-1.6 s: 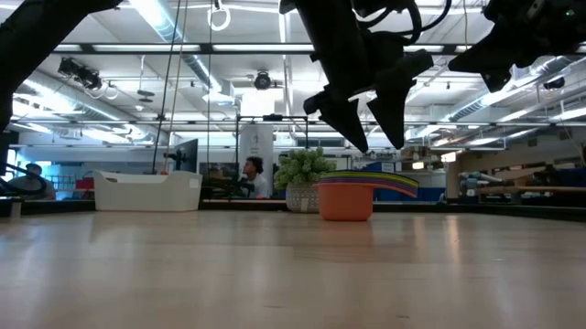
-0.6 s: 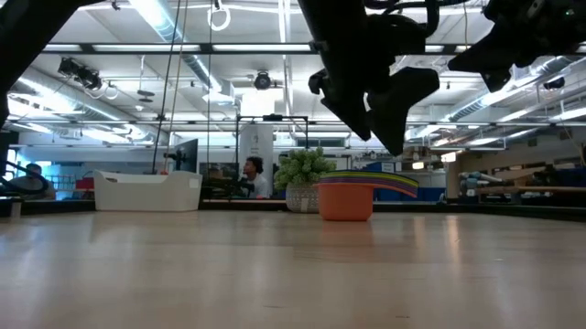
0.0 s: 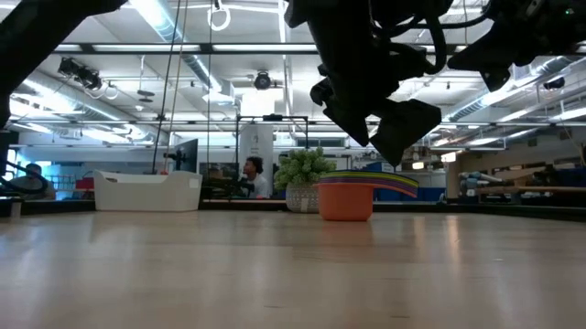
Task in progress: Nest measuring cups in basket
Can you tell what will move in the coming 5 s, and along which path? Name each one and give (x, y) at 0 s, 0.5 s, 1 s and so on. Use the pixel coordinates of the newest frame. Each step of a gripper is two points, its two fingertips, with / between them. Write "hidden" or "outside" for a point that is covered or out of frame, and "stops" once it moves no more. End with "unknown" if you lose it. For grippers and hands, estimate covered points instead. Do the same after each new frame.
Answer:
robot's left gripper: (367, 144)/(398, 163) (362, 155)/(391, 175) (355, 160)/(382, 182) (350, 171)/(376, 191) (352, 183)/(379, 203) (351, 183)/(378, 203) (353, 185)/(377, 201) (357, 185)/(380, 201) (361, 184)/(383, 200) (361, 184)/(383, 200) (366, 188)/(378, 197)

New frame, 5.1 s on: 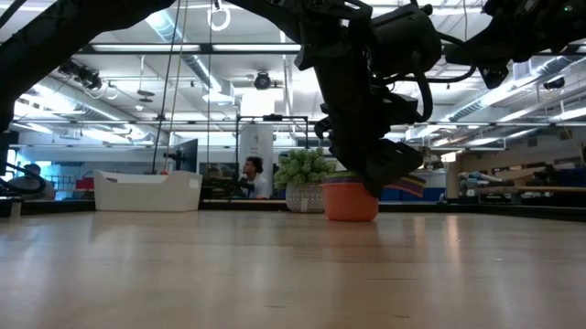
stack of nested colorful measuring cups: (361, 192) (360, 191) (359, 191) (355, 190) (349, 183) (340, 168) (322, 149) (302, 135) (282, 122) (266, 110) (253, 94)
robot's left gripper: (367, 188)/(378, 197) (368, 191)/(378, 199) (366, 188)/(374, 193) (364, 188)/(371, 192) (355, 180)/(361, 185) (347, 163)/(353, 167) (330, 142)/(336, 144) (306, 129)/(313, 130) (288, 118)/(294, 120) (270, 104)/(275, 106) (258, 94)/(263, 96)
robot's right gripper: (446, 60)/(446, 61) (446, 60)/(446, 61) (446, 60)/(445, 61) (446, 59)/(445, 60) (445, 58)/(445, 60) (445, 56)/(444, 57) (443, 46)/(442, 47) (444, 45)/(443, 46) (444, 44)/(443, 45) (440, 54)/(440, 55) (441, 58)/(441, 59)

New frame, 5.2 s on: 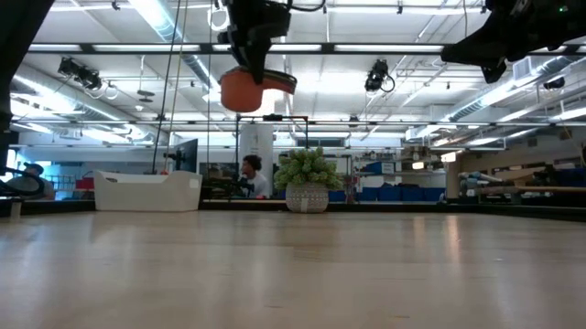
stack of nested colorful measuring cups: (248, 87) (248, 83) (211, 104) (183, 106) (160, 135) (153, 142) (148, 155) (151, 179) (146, 187) (144, 188) (144, 192)
robot's left gripper: (255, 84)/(259, 85) (254, 75)/(259, 75) (220, 98)/(223, 98) (187, 100)/(191, 100) (164, 129)/(167, 129) (156, 134)/(159, 135) (152, 148)/(154, 149) (156, 172)/(158, 173) (149, 180)/(153, 181) stops

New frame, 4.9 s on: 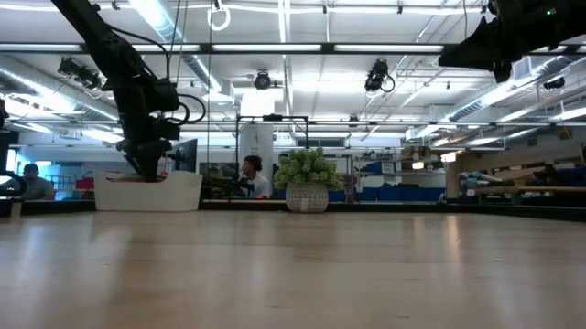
robot's left gripper: (150, 183)/(154, 184) (151, 181)/(155, 183) (151, 180)/(156, 182) (150, 181)/(153, 182) (148, 180)/(154, 182) (150, 171)/(156, 174) (165, 133)/(170, 132) (166, 33)/(164, 17) (112, 2)/outside outside (125, 15)/outside
robot's right gripper: (439, 64)/(439, 64) (438, 61)/(438, 62) (438, 59)/(438, 60) (437, 59)/(438, 60) (437, 59)/(438, 60) (437, 59)/(438, 60) (438, 59)/(438, 60) (441, 47)/(441, 48) (447, 47)/(447, 48) (474, 43)/(473, 44) (471, 57)/(471, 58)

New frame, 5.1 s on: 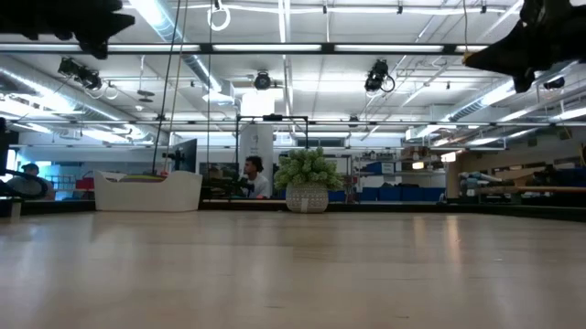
robot's left gripper: (135, 20)/(123, 5) (153, 86)/(143, 74) (154, 100)/(144, 93) (155, 97)/(146, 87) stops
robot's right gripper: (467, 62)/(467, 63) (456, 96)/(456, 96) (455, 111)/(455, 112) stops

